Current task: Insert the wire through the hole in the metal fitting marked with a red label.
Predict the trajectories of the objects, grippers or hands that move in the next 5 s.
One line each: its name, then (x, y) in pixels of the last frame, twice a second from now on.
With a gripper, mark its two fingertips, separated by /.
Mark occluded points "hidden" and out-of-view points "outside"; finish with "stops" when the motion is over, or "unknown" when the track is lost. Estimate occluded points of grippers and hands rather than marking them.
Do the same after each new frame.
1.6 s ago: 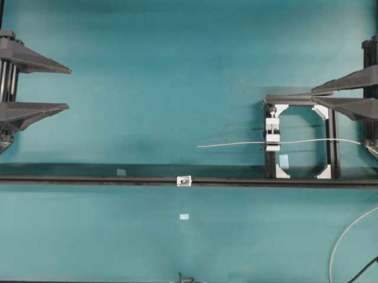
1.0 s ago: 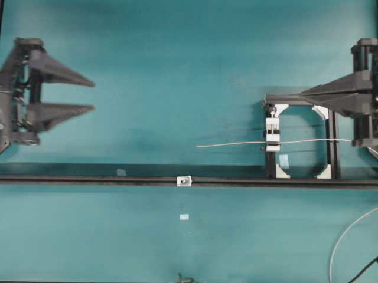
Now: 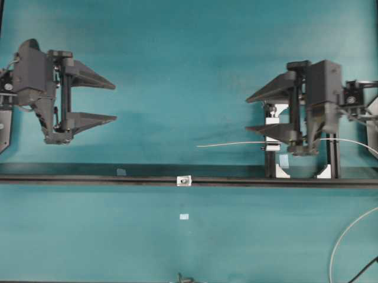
thin white wire: (289, 142) (289, 142) (289, 142) (289, 142) (289, 142) (289, 142) (289, 142) (289, 142) (289, 142) (291, 133) (296, 121)
robot's left gripper: (114, 82)/(115, 126) (121, 91)/(120, 135) (128, 95)/(127, 137) (128, 93)/(128, 135) (128, 91)/(129, 133) (128, 91)/(129, 133) (128, 90)/(129, 132) (128, 89)/(129, 131) (128, 89)/(129, 131) (128, 89)/(129, 130) (128, 86)/(129, 129)
robot's right gripper: (252, 131)/(254, 97) (243, 145)/(245, 114) (236, 152)/(238, 122) (229, 155)/(232, 125) (226, 156)/(230, 127) (226, 150)/(228, 132) (226, 150)/(228, 133) (226, 141)/(226, 141) (226, 141)/(226, 141) (231, 126)/(231, 125) (240, 115)/(240, 114)

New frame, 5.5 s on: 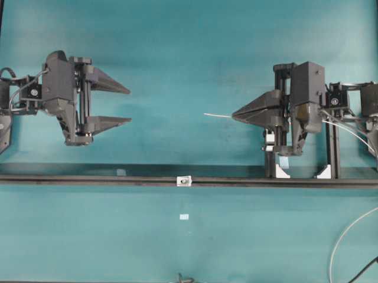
thin white wire: (297, 119) (292, 135) (289, 148) (289, 153) (289, 160) (289, 164) (289, 166) (289, 165) (289, 165) (288, 167) (286, 168)
robot's left gripper: (128, 86)/(130, 128) (127, 98)/(126, 141) (129, 120)/(124, 161) (136, 135)/(130, 174) (143, 143)/(137, 182) (143, 143)/(136, 182) (143, 144)/(136, 182) (143, 144)/(137, 181) (145, 149)/(137, 186) stops
robot's right gripper: (240, 115)/(240, 114) (239, 136)/(239, 135) (235, 157)/(235, 156) (240, 169)/(240, 168) (237, 177)/(237, 176) (236, 182)/(236, 181) (237, 184)/(237, 183) (237, 185)/(237, 185) (236, 184)/(236, 184) (232, 185)/(232, 185) (230, 186)/(230, 186)

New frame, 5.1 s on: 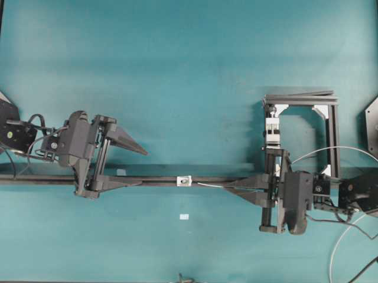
thin white wire: (286, 169) (285, 169) (284, 169) (282, 169) (281, 169) (278, 169) (275, 168) (273, 169) stops
robot's left gripper: (145, 149)/(138, 186) (152, 155)/(146, 191) (153, 155)/(146, 191) (153, 155)/(146, 191) (153, 155)/(146, 191) (154, 155)/(146, 192) (155, 156)/(148, 192) (156, 156)/(149, 192) (159, 157)/(151, 193) (165, 162)/(159, 193) (171, 170)/(167, 190)
robot's right gripper: (230, 187)/(230, 186) (228, 186)/(228, 185) (224, 185)/(224, 185) (222, 185)/(223, 184) (219, 183)/(219, 182) (213, 183)/(213, 182) (203, 183)/(203, 182) (199, 182)/(199, 181) stops

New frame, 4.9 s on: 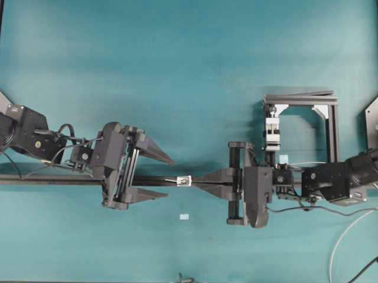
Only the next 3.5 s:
thin white wire: (272, 170) (272, 170) (272, 170) (271, 171) (269, 172) (262, 185) (251, 193) (247, 193)
robot's left gripper: (171, 167)/(166, 193) (168, 180)/(168, 181) (167, 180)/(167, 180) (167, 180)/(167, 180) (160, 178)/(160, 178) (137, 174)/(137, 174) (114, 173)/(114, 173) (106, 170)/(106, 170)
robot's right gripper: (197, 181)/(197, 181) (197, 181)/(197, 181) (197, 181)/(197, 181) (196, 188)/(198, 173) (217, 196)/(219, 158) (238, 187)/(239, 149) (241, 185)/(242, 148) (241, 185)/(242, 148)

